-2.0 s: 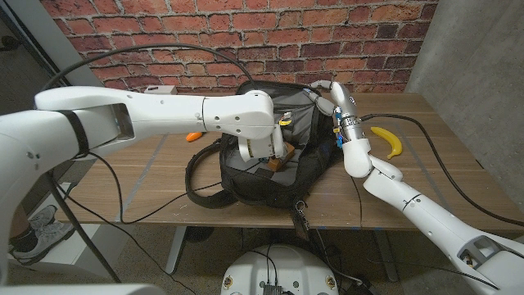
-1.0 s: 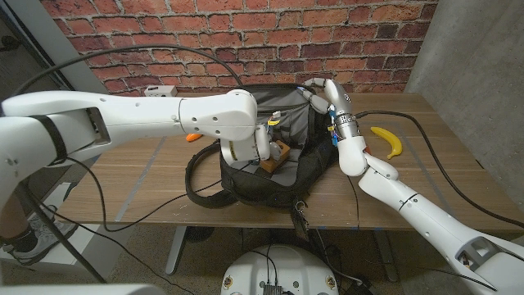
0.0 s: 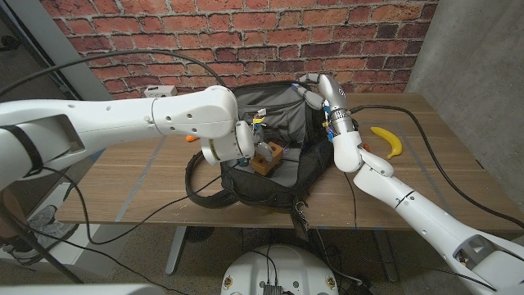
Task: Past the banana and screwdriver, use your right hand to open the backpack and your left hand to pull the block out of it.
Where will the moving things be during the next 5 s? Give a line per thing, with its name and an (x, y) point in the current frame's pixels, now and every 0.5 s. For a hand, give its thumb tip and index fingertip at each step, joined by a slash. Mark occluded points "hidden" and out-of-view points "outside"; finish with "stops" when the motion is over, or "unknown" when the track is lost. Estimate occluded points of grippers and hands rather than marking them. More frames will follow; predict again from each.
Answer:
brown block with three holes: (267, 158) (265, 158) (261, 157) (255, 154) (246, 151) (237, 149) (226, 148) (212, 147) (199, 145) (189, 142) (185, 141)
left robot hand: (270, 160)/(266, 150) (267, 159)/(264, 149) (263, 158)/(259, 148) (258, 155)/(252, 146) (249, 152)/(243, 144) (240, 150)/(234, 142) (230, 151)/(222, 141) (216, 149)/(208, 139) (204, 147)/(195, 137) (194, 144)/(185, 135) (190, 143)/(181, 134)
right robot hand: (293, 85)/(298, 80) (291, 83)/(296, 78) (289, 81)/(294, 76) (287, 80)/(292, 75) (286, 79)/(291, 74) (283, 78)/(288, 73) (280, 77)/(285, 72) (276, 78)/(281, 72) (273, 79)/(277, 73) (271, 80)/(275, 74) (269, 84)/(274, 79)

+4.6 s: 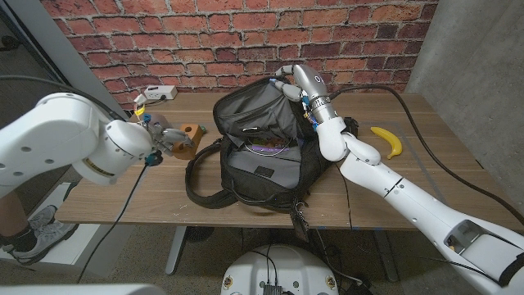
brown block with three holes: (187, 142) (184, 141) (183, 141) (188, 141) (192, 143) (194, 143) (194, 143) (190, 146) (184, 149) (179, 152) (175, 155)
left robot hand: (192, 143)/(183, 134) (189, 143)/(180, 134) (188, 142)/(179, 134) (194, 143)/(183, 134) (196, 145)/(188, 136) (198, 145)/(190, 136) (198, 146)/(189, 137) (195, 147)/(187, 138) (189, 150)/(183, 141) (184, 154)/(179, 143) (180, 157)/(176, 146)
right robot hand: (270, 80)/(274, 75) (269, 85)/(274, 80) (268, 91)/(273, 86) (267, 99)/(272, 93) (268, 109)/(273, 102) (273, 115)/(277, 109) (285, 112)/(290, 107) (297, 108)/(302, 102) (305, 106)/(311, 101) (308, 109)/(315, 104) (311, 114)/(316, 110)

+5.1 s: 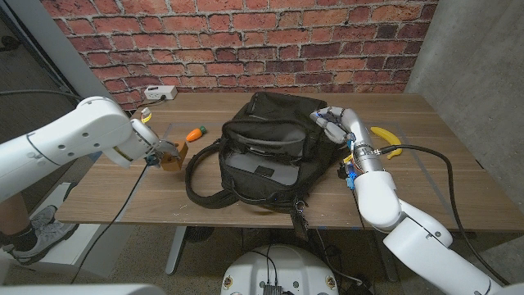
brown block with three holes: (174, 156) (172, 158) (169, 159) (167, 160) stops
left robot hand: (179, 157)/(175, 147) (177, 158)/(172, 148) (175, 159)/(170, 149) (173, 160)/(167, 150) (172, 161)/(166, 151) stops
right robot hand: (311, 116)/(317, 111) (308, 122)/(311, 117) (313, 120)/(316, 116) (319, 116)/(324, 113) (330, 112)/(334, 112) (343, 110)/(347, 112) (354, 108)/(357, 112) (358, 108)/(359, 113) (362, 108)/(361, 113) stops

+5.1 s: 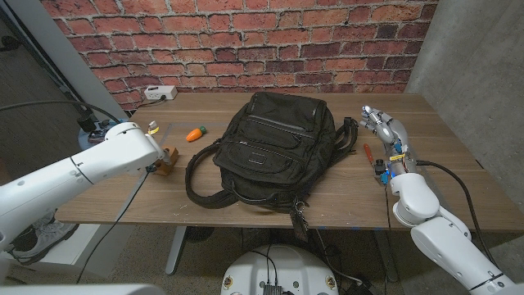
left robot hand: (169, 161)/(163, 152) (172, 158)/(165, 151) (174, 156)/(165, 149) (175, 150)/(166, 145) (178, 142)/(167, 138) (180, 132)/(169, 130) (185, 124)/(172, 123) (190, 117)/(176, 117) (193, 110)/(179, 110) (196, 104)/(185, 103) (199, 100)/(191, 98)

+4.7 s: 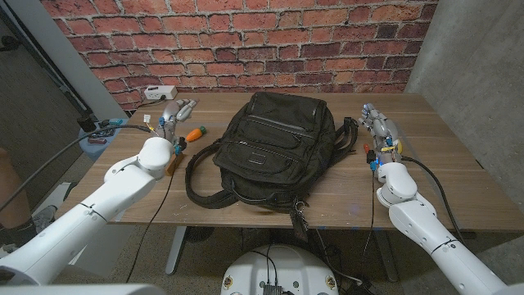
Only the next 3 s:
left robot hand: (197, 102)/(187, 101) (201, 99)/(193, 97) (203, 98)/(197, 95) (206, 97)/(201, 94) (209, 97)/(205, 94) (210, 100)/(209, 97) (216, 102)/(213, 98)
right robot hand: (366, 105)/(363, 111) (368, 106)/(364, 112) (368, 107)/(364, 113) (367, 107)/(363, 114) (370, 109)/(365, 115) (369, 113)/(365, 118) (367, 116)/(363, 121)

